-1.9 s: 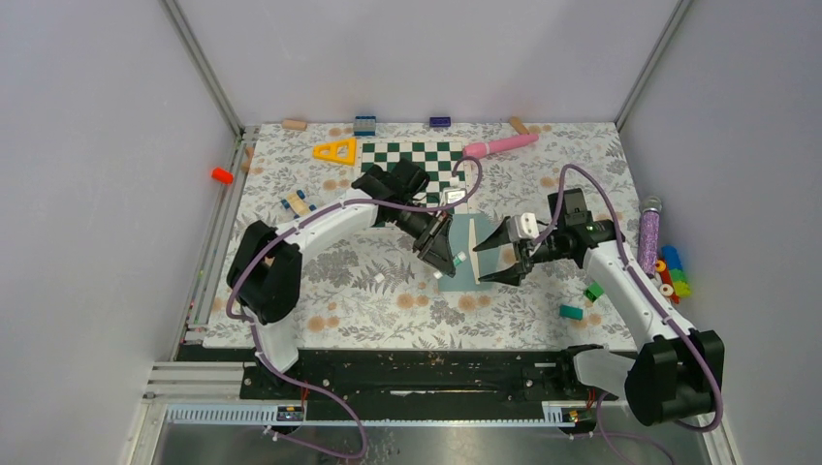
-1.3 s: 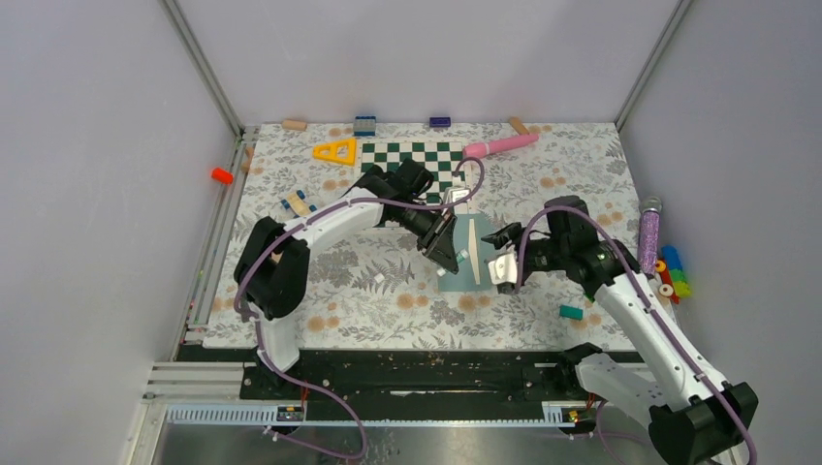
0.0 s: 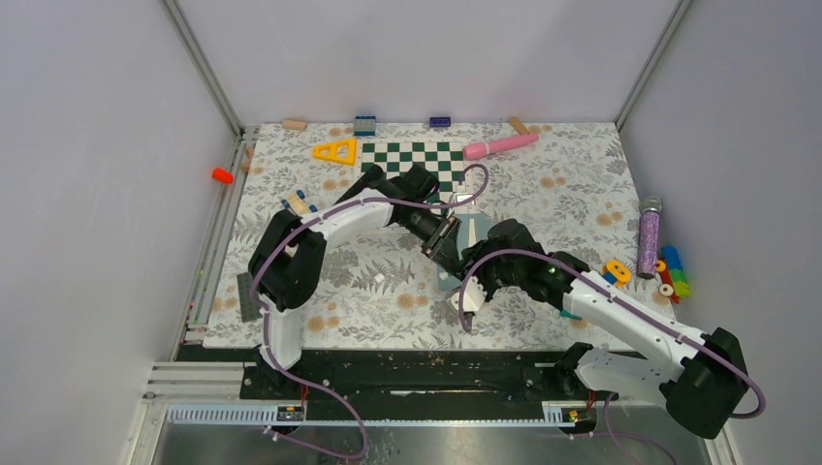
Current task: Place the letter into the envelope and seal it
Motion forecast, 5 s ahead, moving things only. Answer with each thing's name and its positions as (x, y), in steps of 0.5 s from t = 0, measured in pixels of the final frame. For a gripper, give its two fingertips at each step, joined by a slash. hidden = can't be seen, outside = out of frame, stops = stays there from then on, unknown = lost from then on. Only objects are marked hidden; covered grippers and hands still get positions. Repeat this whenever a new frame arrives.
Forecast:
green and white glue stick: (457, 275) (454, 273) (450, 269) (448, 262) stops
robot's left gripper: (460, 274)/(462, 275) (459, 273)/(460, 275) (456, 274)/(458, 278) (455, 267)/(456, 271) (451, 261)/(452, 263) (453, 262)/(453, 263) (453, 263)/(452, 265) (453, 264)/(452, 266) (452, 264)/(451, 266) (449, 262)/(449, 267) (447, 254)/(449, 260)
robot's right gripper: (469, 261)/(462, 253) (468, 262)/(463, 255) (468, 273)/(464, 263) (471, 280)/(466, 258) (461, 268)/(461, 246) (461, 259)/(462, 243) (460, 265)/(459, 251) (463, 265)/(462, 249) (462, 260)/(460, 253) (459, 255)/(458, 250) (457, 241)/(458, 241)

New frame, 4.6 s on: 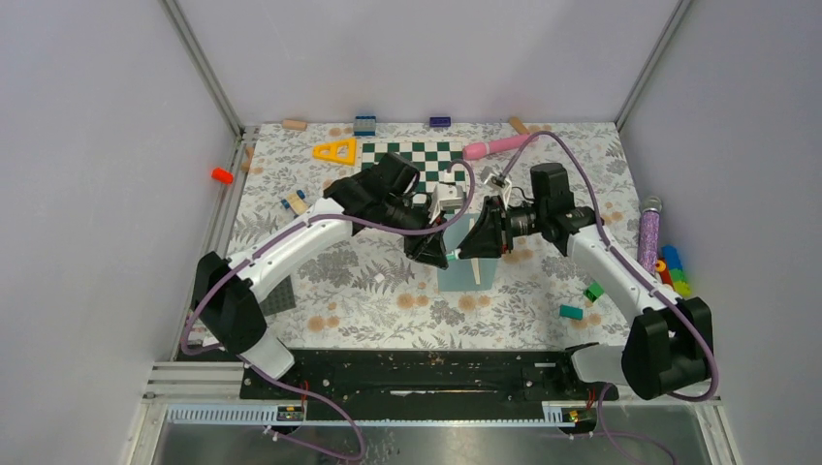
robot's right gripper: (458, 253)/(457, 249) (458, 236)/(459, 235) (478, 258)/(477, 237) (475, 265)/(473, 245) (469, 273)/(465, 254) (467, 270)/(464, 257) (466, 268)/(464, 259) (462, 262)/(461, 256) (454, 250)/(454, 251) (462, 250)/(462, 244) (466, 274)/(465, 255)

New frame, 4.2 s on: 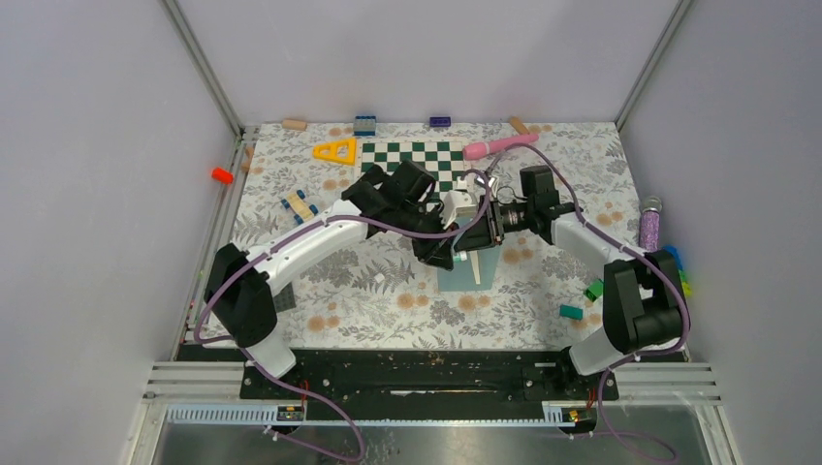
green and white glue stick: (452, 258) (453, 262) (454, 266) (455, 270) (455, 270) (455, 270) (455, 263) (466, 254) (478, 246) (473, 241) (471, 241)
robot's left gripper: (451, 261)/(453, 266) (451, 262)/(451, 266) (454, 271)/(455, 274) (456, 275)/(456, 279) (456, 277)/(456, 280) (455, 277)/(455, 280) (454, 271)/(456, 288) (431, 231)/(445, 243) (443, 243)/(451, 243) (448, 250)/(450, 249) (428, 247)/(439, 244)
robot's right gripper: (454, 247)/(455, 248) (467, 262)/(466, 248) (461, 275)/(459, 255) (457, 274)/(455, 261) (456, 277)/(454, 266) (454, 271)/(453, 264) (455, 272)/(454, 266) (474, 257)/(476, 251) (476, 244)/(480, 240) stops

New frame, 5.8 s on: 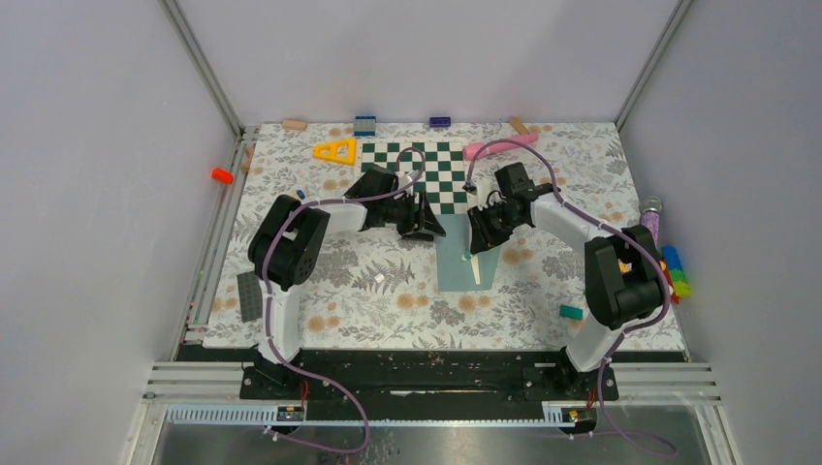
green and white glue stick: (473, 249) (471, 249) (469, 244) (469, 247) (469, 249) (468, 242) (466, 241) (467, 242) (469, 242) (469, 233) (469, 228)
robot's left gripper: (435, 238)/(446, 233) (446, 249)/(453, 246) (444, 251)/(447, 249) stops
robot's right gripper: (472, 251)/(477, 249) (471, 252)/(476, 249) (468, 245)/(473, 243) (469, 248)/(473, 245) (469, 251)/(473, 249) (467, 242)/(472, 240) (463, 244)/(468, 241) (466, 245)/(471, 242) (469, 243)/(474, 239) (468, 234)/(473, 231) (469, 230)/(474, 226)

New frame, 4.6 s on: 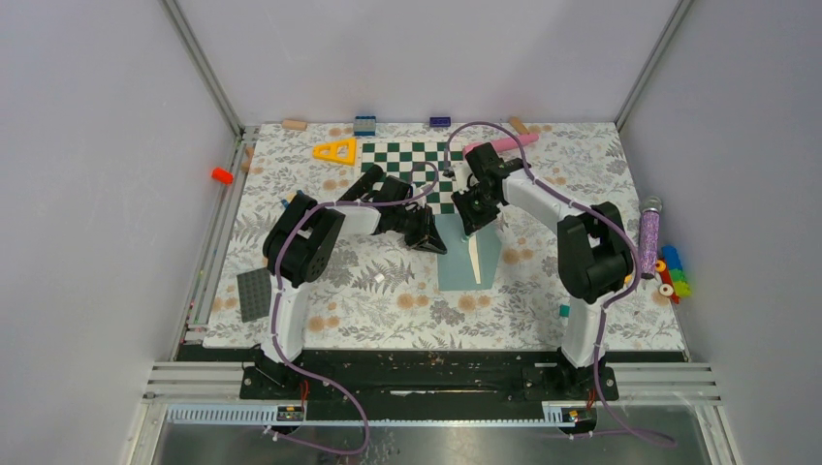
robot's left gripper: (445, 251)/(447, 251) (445, 251)/(447, 251) (445, 251)/(447, 251) (445, 251)/(447, 251) (445, 251)/(447, 251) (445, 251)/(447, 251) (445, 251)/(447, 251) (445, 251)/(447, 251) (445, 251)/(447, 251) (441, 247)/(457, 242) (444, 235)/(458, 230)
robot's right gripper: (468, 233)/(473, 230) (469, 230)/(474, 227) (470, 238)/(475, 234) (474, 246)/(478, 242) (472, 254)/(476, 251) (468, 248)/(473, 245) (463, 242)/(468, 239) (466, 236)/(471, 233) (468, 228)/(473, 225) (474, 212)/(479, 210) (466, 225)/(468, 224)

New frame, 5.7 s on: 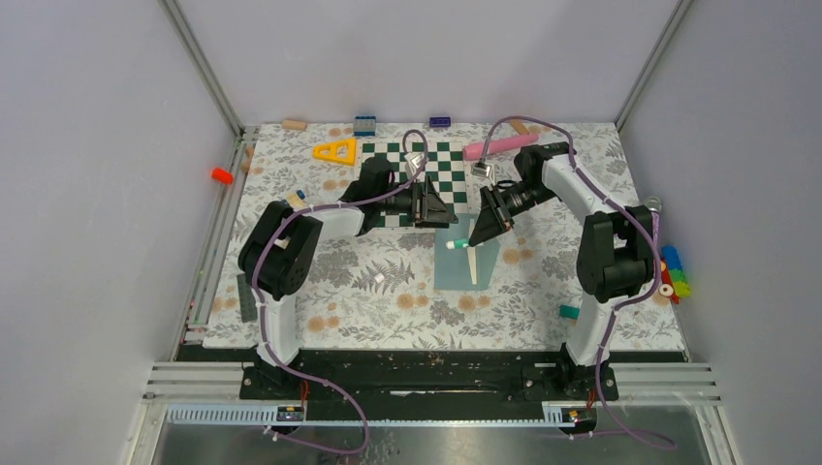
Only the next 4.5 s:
green and white glue stick: (462, 243) (457, 243) (457, 243) (457, 244) (458, 244) (458, 244) (456, 244) (422, 225) (390, 235) (383, 248)
robot's left gripper: (449, 224)/(458, 218) (460, 220)/(458, 215) (459, 235)/(463, 231) (464, 234)/(464, 233) (461, 251)/(463, 250) (464, 246)/(465, 245) (465, 243)/(465, 243) (428, 220)/(431, 221) (386, 244)/(390, 246) (381, 250)/(387, 254)
robot's right gripper: (470, 244)/(471, 244) (464, 242)/(465, 242) (463, 243)/(465, 243) (465, 243)/(466, 243) (465, 244)/(466, 244) (464, 244)/(465, 245) (465, 240)/(468, 242) (498, 219)/(523, 208) stops

